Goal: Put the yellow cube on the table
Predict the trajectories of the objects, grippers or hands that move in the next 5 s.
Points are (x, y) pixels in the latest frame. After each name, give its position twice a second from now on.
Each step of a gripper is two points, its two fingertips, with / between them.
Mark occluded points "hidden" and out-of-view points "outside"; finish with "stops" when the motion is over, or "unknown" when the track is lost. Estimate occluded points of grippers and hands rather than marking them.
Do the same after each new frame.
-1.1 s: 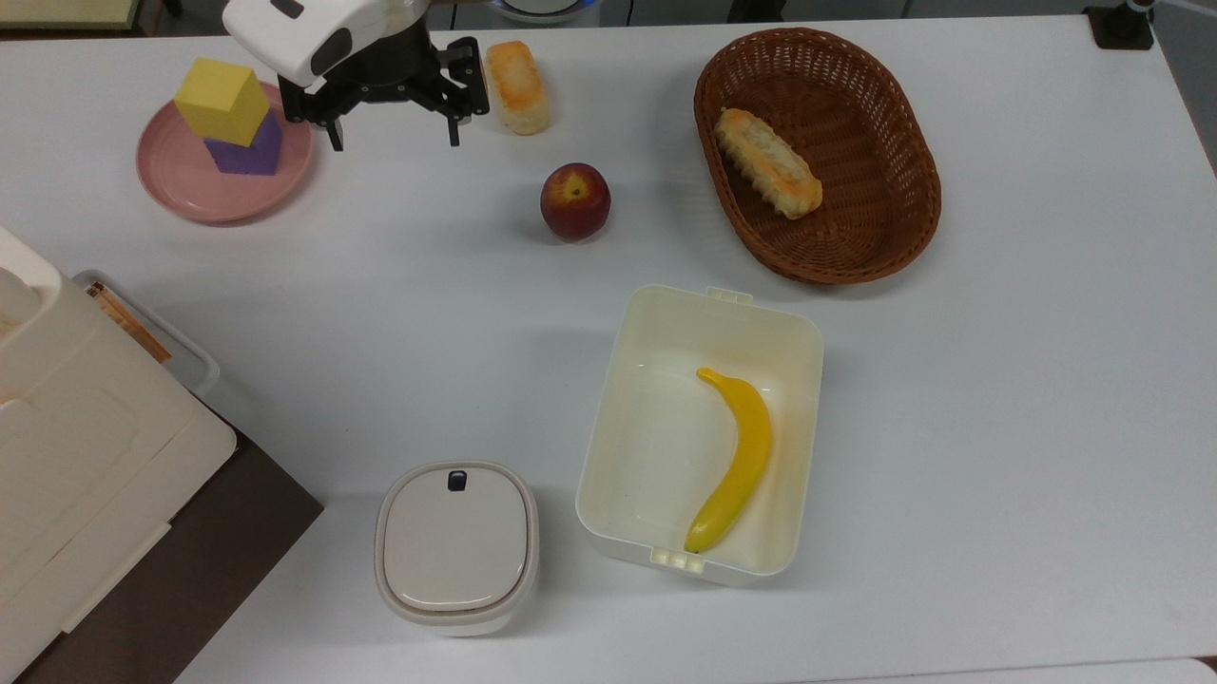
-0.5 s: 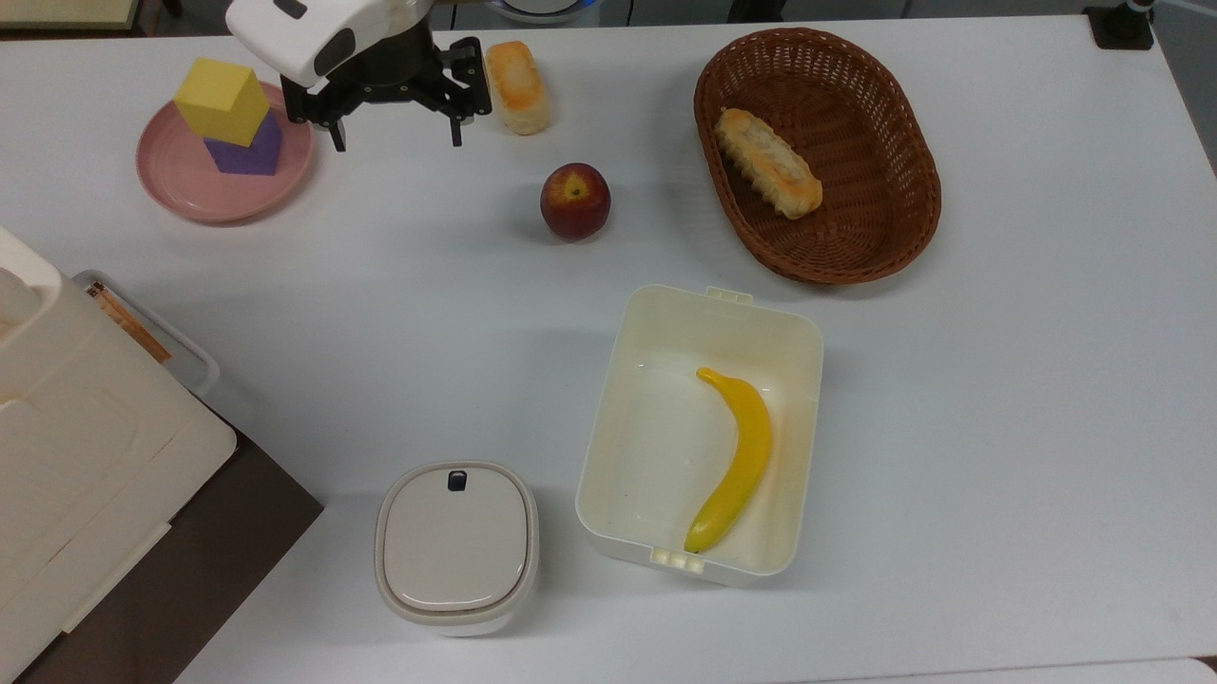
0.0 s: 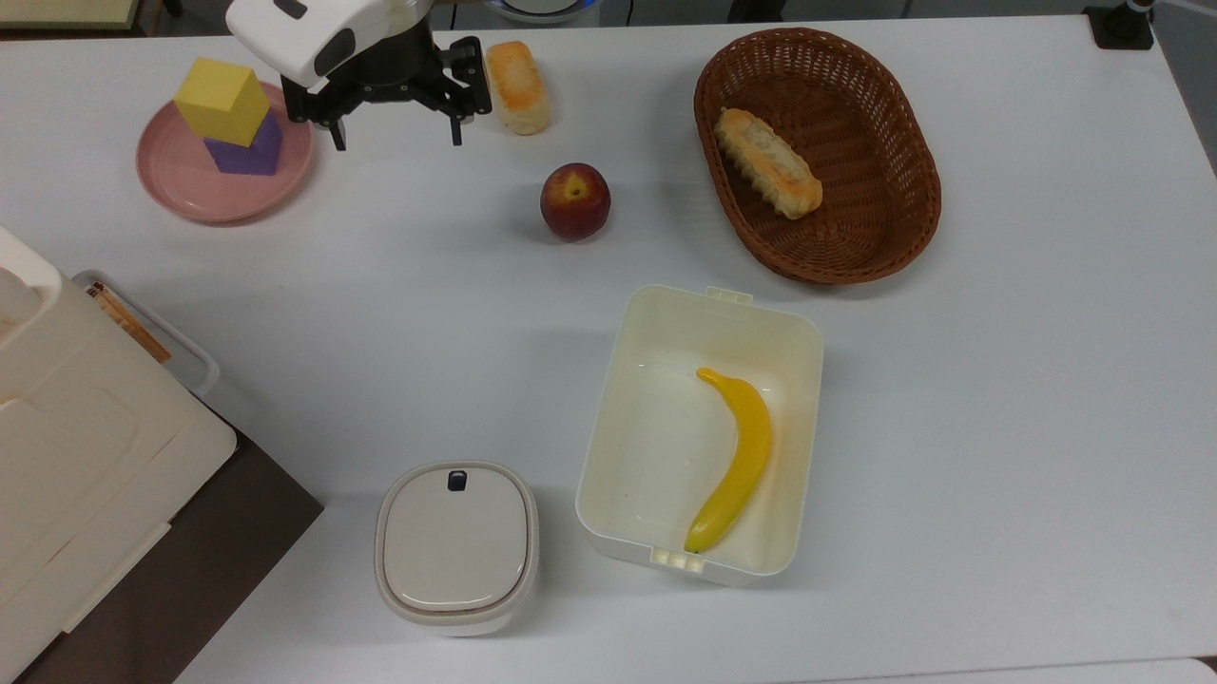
yellow cube: (222, 103) (222, 103) (222, 103) (222, 103) (222, 103) (222, 103) (222, 103) (230, 111) (259, 140) (328, 231) (382, 320)
gripper: (345, 141)/(451, 136) (304, 106)/(410, 107) (217, 70)/(315, 77) (165, 57)/(252, 60) (163, 74)/(243, 80) (170, 82)/(249, 88) (185, 89)/(243, 93) (187, 91)/(234, 95) (215, 111)/(266, 118) (301, 208)/(351, 216) (355, 297)/(406, 306)

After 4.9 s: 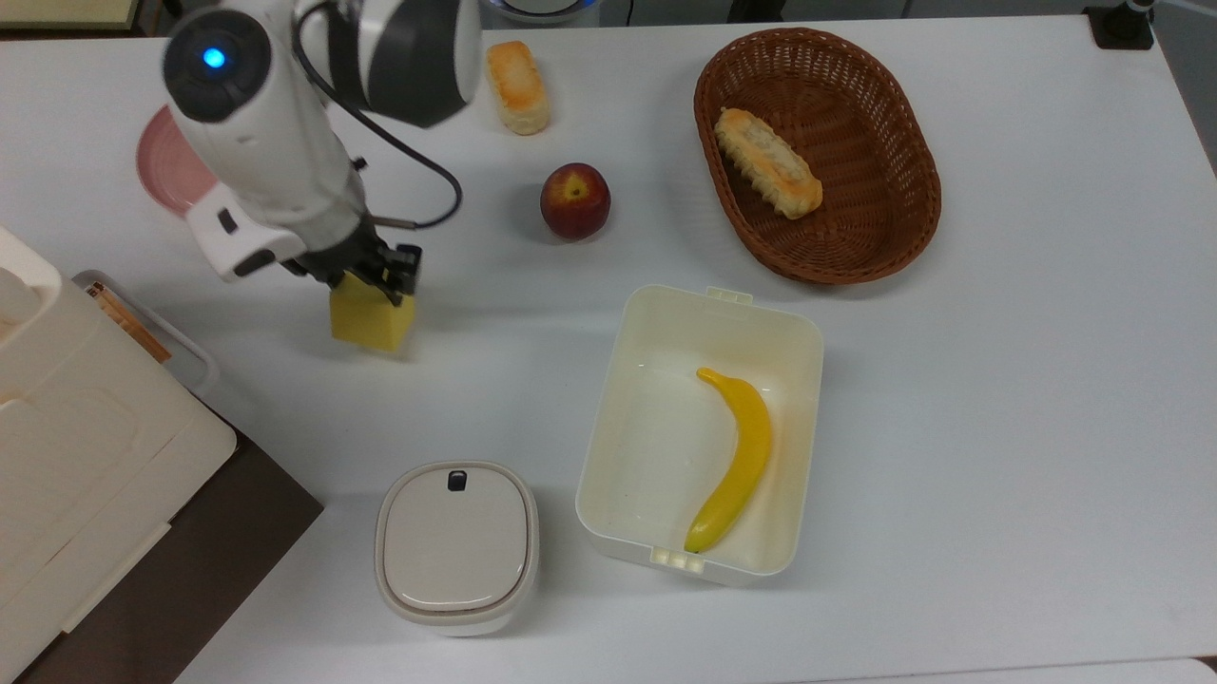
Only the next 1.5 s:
yellow cube: (375, 312) (407, 347) stops
gripper: (343, 286)/(394, 295) (327, 282)/(415, 300) (306, 187)/(409, 206) (308, 143)/(414, 160)

